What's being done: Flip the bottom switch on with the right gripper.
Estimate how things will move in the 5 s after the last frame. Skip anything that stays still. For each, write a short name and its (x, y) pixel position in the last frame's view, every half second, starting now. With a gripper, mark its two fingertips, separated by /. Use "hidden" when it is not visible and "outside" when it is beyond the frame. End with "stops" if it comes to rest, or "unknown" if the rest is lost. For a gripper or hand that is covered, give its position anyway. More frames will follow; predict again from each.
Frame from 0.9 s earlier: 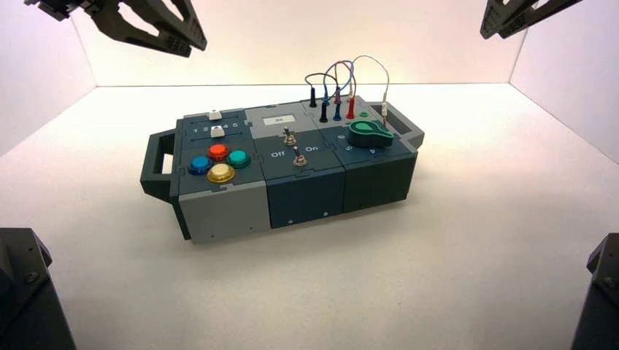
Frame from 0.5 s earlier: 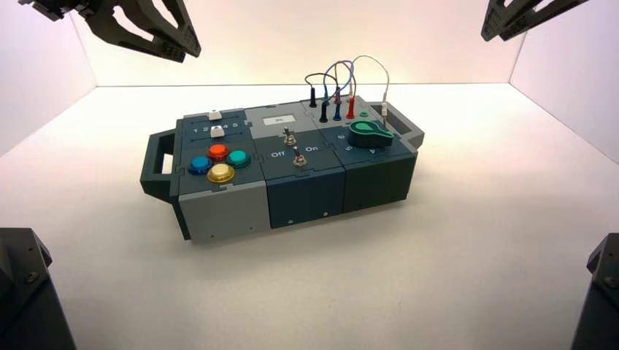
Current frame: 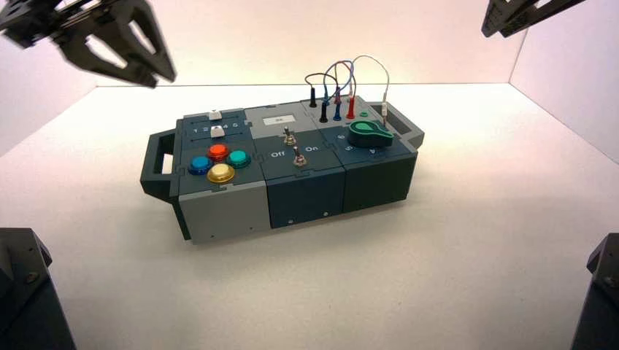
robot's left gripper: (127, 86)/(170, 73) (78, 105)/(128, 89) (92, 131)/(142, 120) (110, 145)/(157, 135) (119, 163)/(165, 154) (135, 164)/(165, 158) (147, 144)/(174, 139) (151, 149)/(178, 143) stops
robot's right gripper: (485, 20)/(536, 26) (466, 9)/(515, 23) outside/(500, 12) outside outside outside outside/(470, 15) (365, 58)/(388, 63) (324, 99)/(325, 99) (288, 125)/(288, 125) (280, 141)/(281, 141)

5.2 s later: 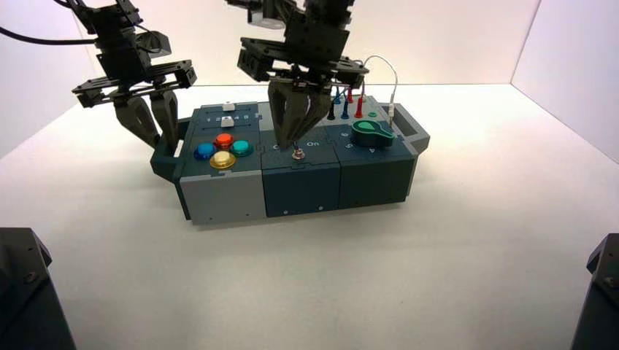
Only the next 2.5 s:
robot's right gripper: (279, 147)/(280, 147) (282, 147)/(282, 147) (287, 146)/(287, 146) (296, 142)/(296, 142) (307, 143)/(307, 143) (308, 140)/(308, 140)

